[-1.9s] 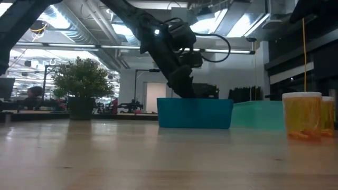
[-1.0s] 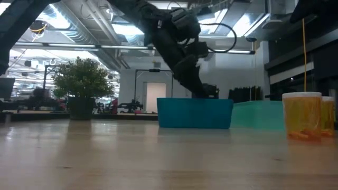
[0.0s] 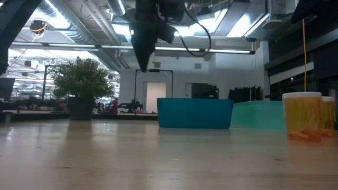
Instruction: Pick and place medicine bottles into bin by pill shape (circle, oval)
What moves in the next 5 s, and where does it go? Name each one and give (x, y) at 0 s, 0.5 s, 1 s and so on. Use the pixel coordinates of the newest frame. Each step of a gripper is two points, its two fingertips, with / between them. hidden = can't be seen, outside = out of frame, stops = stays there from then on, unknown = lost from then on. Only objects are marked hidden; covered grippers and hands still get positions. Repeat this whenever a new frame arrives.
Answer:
robot's left gripper: (144, 72)/(142, 70) (115, 52)/(112, 48) (94, 57)/(95, 55) (104, 59)/(105, 57) (99, 72)/(96, 68) stops
robot's right gripper: (297, 22)/(297, 24) (297, 37)/(297, 38) (293, 41)/(293, 43) (292, 40)/(293, 42) (297, 39)/(297, 41) (289, 34)/(288, 36) (287, 39)/(287, 41) (286, 41)/(285, 46) (285, 41)/(283, 49) outside outside

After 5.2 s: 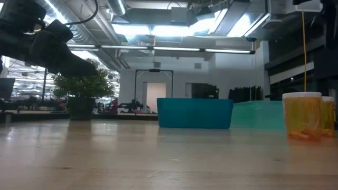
amber pill bottle with white cap: (320, 117) (320, 117) (320, 117) (320, 117) (320, 117) (320, 117) (317, 117) (315, 117) (315, 117) (314, 92) (290, 93)
robot's right gripper: outside (334, 62)/(332, 67) outside (326, 79)/outside outside outside (320, 113)/(325, 111) (311, 113)/(317, 110) (312, 113)/(320, 111) (316, 99)/(322, 98) (266, 60)/(272, 58)

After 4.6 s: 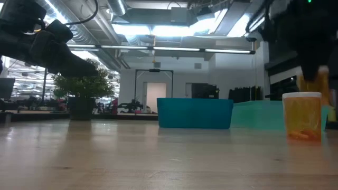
amber pill bottle with white cap: (313, 86) (284, 94) (255, 102) (255, 113) hidden hidden hidden hidden hidden hidden hidden
robot's right gripper: (314, 86)/(319, 85) (255, 63)/(261, 60) (250, 98)/(257, 97) (252, 110)/(260, 109) (249, 107)/(259, 106) (248, 70)/(259, 72) (279, 30)/(285, 44) (302, 65)/(308, 76) (307, 66)/(306, 79) (296, 66)/(292, 81) (325, 91)/(303, 101)

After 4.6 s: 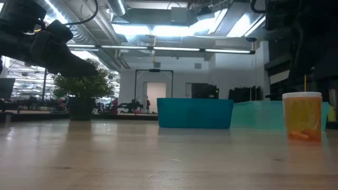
amber pill bottle with white cap: (303, 116) (302, 116) (302, 116) (301, 116) (279, 87) (275, 65) (270, 87) (265, 108) (263, 113) stops
robot's right gripper: (299, 72)/(293, 85) (327, 91)/(300, 101) (315, 103)/(288, 111) (310, 106)/(293, 110) (282, 82)/(280, 86) (271, 60)/(281, 63) (255, 93)/(266, 96) (257, 106)/(267, 107) (254, 104)/(265, 106) (266, 74)/(277, 81) (325, 50)/(327, 63)

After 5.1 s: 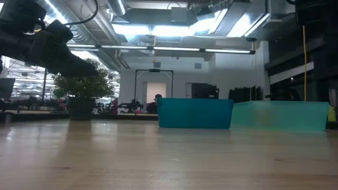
amber pill bottle with white cap: hidden hidden hidden hidden hidden hidden hidden hidden (337, 105) (304, 84) (282, 83)
robot's right gripper: (334, 53)/(334, 65) outside outside outside outside outside outside outside outside (294, 57)/(301, 58) (275, 75)/(286, 75)

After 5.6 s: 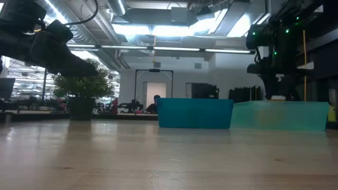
robot's right gripper: (268, 100)/(281, 101) (270, 103)/(283, 104) (267, 102)/(280, 104) (270, 103)/(283, 104) (268, 103)/(286, 104) (256, 77)/(271, 82) (281, 69)/(293, 76) outside/(336, 79) outside outside outside

